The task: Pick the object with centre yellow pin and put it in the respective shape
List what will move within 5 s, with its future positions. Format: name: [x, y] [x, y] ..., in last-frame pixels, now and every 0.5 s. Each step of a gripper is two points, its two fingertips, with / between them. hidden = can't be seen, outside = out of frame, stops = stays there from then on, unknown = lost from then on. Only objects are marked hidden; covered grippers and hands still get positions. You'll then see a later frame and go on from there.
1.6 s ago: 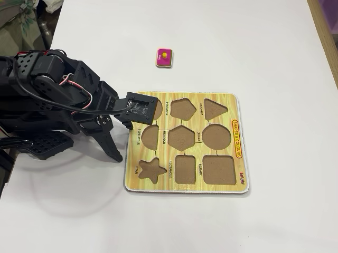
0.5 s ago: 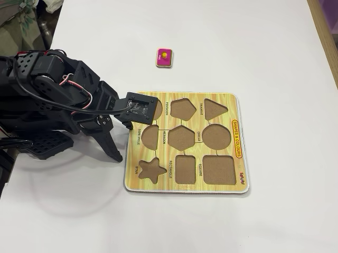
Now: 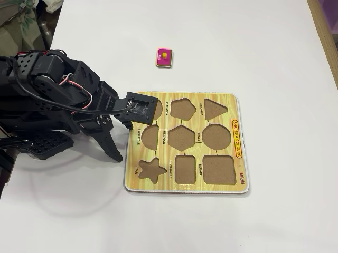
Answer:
gripper: [131, 131]/[122, 160] [131, 130]/[122, 161] [132, 129]/[123, 160] [140, 104]/[132, 139] [159, 67]/[164, 98] [169, 30]/[186, 54] [172, 23]/[191, 42] [159, 41]/[178, 58] [161, 43]/[180, 59] [158, 50]/[176, 66] [162, 53]/[180, 70]

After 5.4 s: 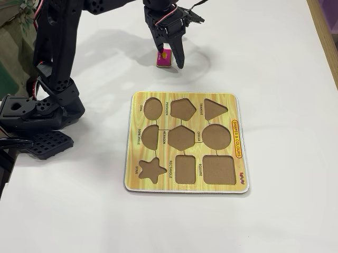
pink rectangular puzzle piece with yellow pin: [164, 58] [164, 58] [164, 58] [164, 59] [164, 58] [166, 60] [176, 74] [182, 106] [165, 135] [163, 159] [174, 164]
gripper: [162, 54]/[180, 70] [162, 54]/[171, 63] [164, 55]/[170, 62] [163, 58]/[168, 63] [163, 57]/[165, 60] [165, 59]/[166, 60] [178, 73]/[179, 75] [176, 111]/[177, 113] [163, 131]/[164, 134] [165, 159]/[167, 162] [175, 168]/[177, 171]

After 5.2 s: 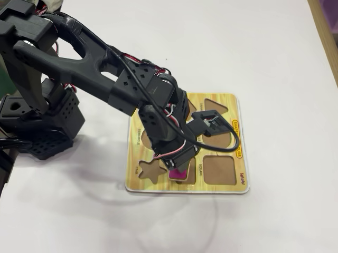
pink rectangular puzzle piece with yellow pin: [179, 166] [184, 164] [187, 166] stops
gripper: [178, 161]/[180, 164] [182, 160]/[184, 163] [190, 162]/[192, 165] [186, 164]/[189, 166] [186, 164]/[188, 166] [184, 164]/[187, 166] [184, 164]/[193, 173] [189, 161]/[202, 176] [181, 128]/[185, 146] [168, 114]/[164, 133] [158, 116]/[152, 135]

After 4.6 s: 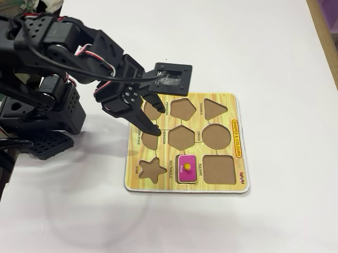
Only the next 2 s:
gripper: [165, 114]/[161, 133] [158, 118]/[152, 137] [141, 130]/[134, 147] [132, 132]/[125, 149] unknown

